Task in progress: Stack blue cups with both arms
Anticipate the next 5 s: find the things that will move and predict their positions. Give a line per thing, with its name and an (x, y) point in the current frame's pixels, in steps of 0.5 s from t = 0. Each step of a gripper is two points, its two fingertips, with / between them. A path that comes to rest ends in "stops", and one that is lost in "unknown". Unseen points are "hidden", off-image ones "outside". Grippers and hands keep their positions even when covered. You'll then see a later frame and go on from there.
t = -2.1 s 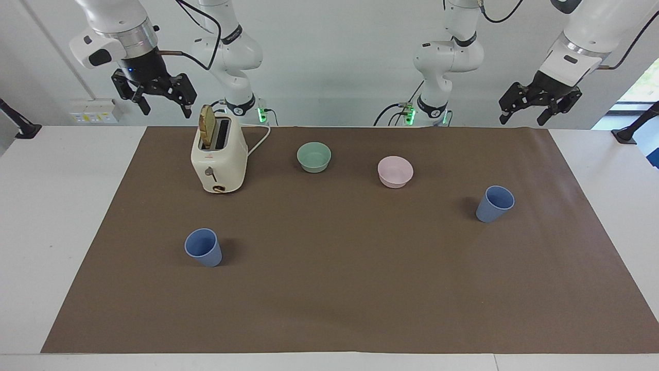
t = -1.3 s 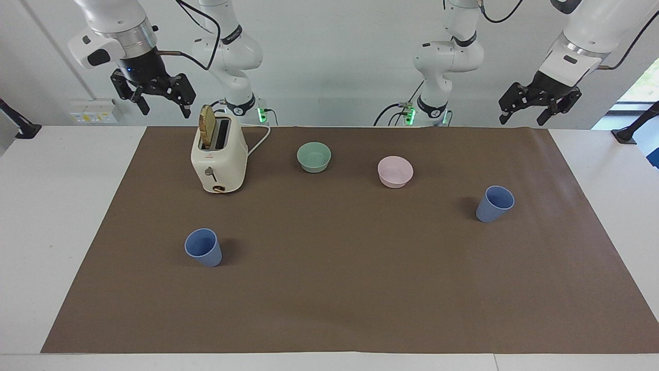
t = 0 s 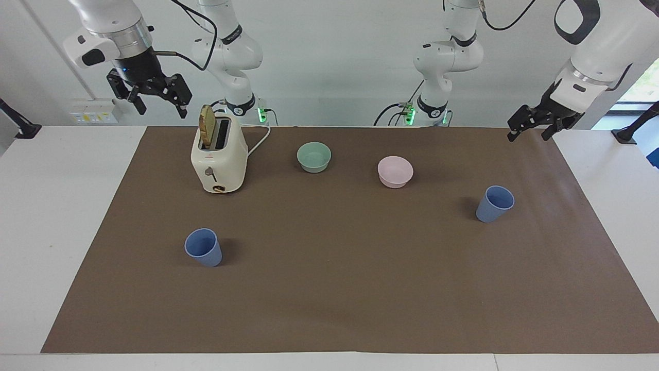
blue cup: (494, 204) (494, 204) (494, 204) (494, 204) (494, 203) (495, 202) (490, 204) (450, 206) (400, 203) (372, 205) (357, 208)
right gripper: (510, 140)/(545, 140) (517, 154)/(549, 151) (522, 188)/(550, 182) (505, 195)/(531, 191) (497, 195)/(516, 193) (500, 196)/(507, 197) (498, 200)/(503, 200) (457, 200)/(462, 201) (406, 197)/(411, 198) (379, 200)/(384, 201) (364, 202)/(369, 203)

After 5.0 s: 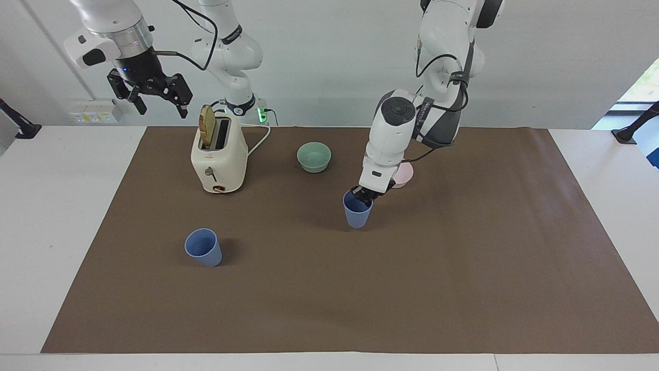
left gripper: (142, 114)/(184, 117) (142, 114)/(184, 117) (142, 114)/(184, 117) (142, 114)/(184, 117) (142, 114)/(184, 117) (142, 115)/(184, 118) (141, 118)/(183, 121) (142, 139)/(184, 142) (145, 189)/(185, 193) (149, 227)/(188, 228) (166, 239)/(201, 239)
right gripper: (364, 202)/(369, 203) (358, 208)/(363, 209) (356, 211)/(365, 211) (358, 211)/(380, 207) (393, 201)/(423, 191) (452, 183)/(484, 177) (489, 176)/(523, 175) (500, 155)/(538, 158) (506, 126)/(545, 130) (505, 113)/(544, 117) (507, 111)/(546, 115)

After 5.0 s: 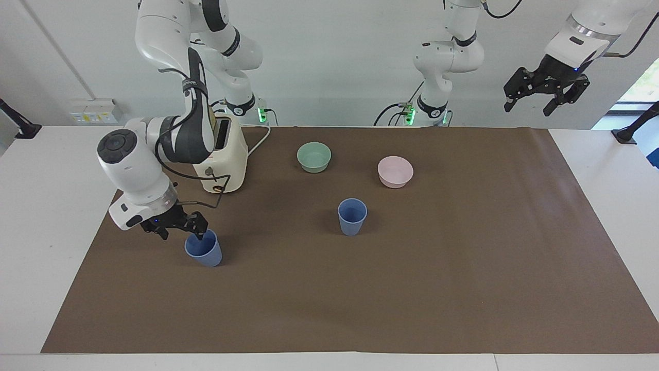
blue cup: (204, 247) (204, 247) (203, 247) (205, 241) (218, 211) (239, 175) (256, 171) stops
left gripper: (166, 239)/(201, 239) (170, 245)/(203, 245) (178, 246)/(197, 245) (188, 239)/(192, 238) (199, 208)/(204, 205) (221, 171)/(225, 169) (238, 167)/(243, 165) stops

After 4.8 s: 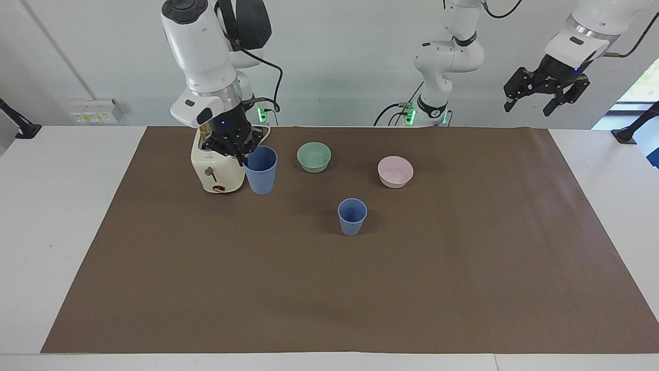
blue cup: (261, 169) (261, 169) (266, 168) (278, 167) (296, 170) (314, 177) (338, 186) (353, 191) (356, 198) (356, 202) (354, 204)
left gripper: (242, 166)/(247, 164) (242, 166)/(247, 164) (248, 165)/(253, 163) (261, 164)/(267, 162) (280, 167)/(284, 165) (299, 174)/(303, 172) (322, 184)/(327, 182) (337, 190)/(343, 188) (340, 197)/(345, 195) (340, 201)/(345, 199) (336, 201)/(344, 199)

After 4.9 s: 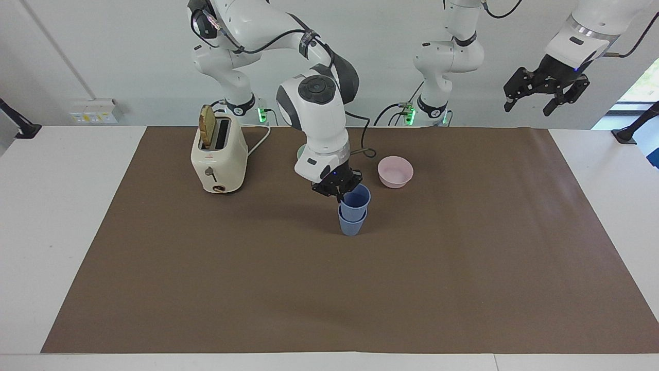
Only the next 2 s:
left gripper: (339, 202)/(344, 200) (319, 198)/(343, 194) (279, 183)/(318, 179) (189, 141)/(230, 142) (148, 116)/(189, 121)

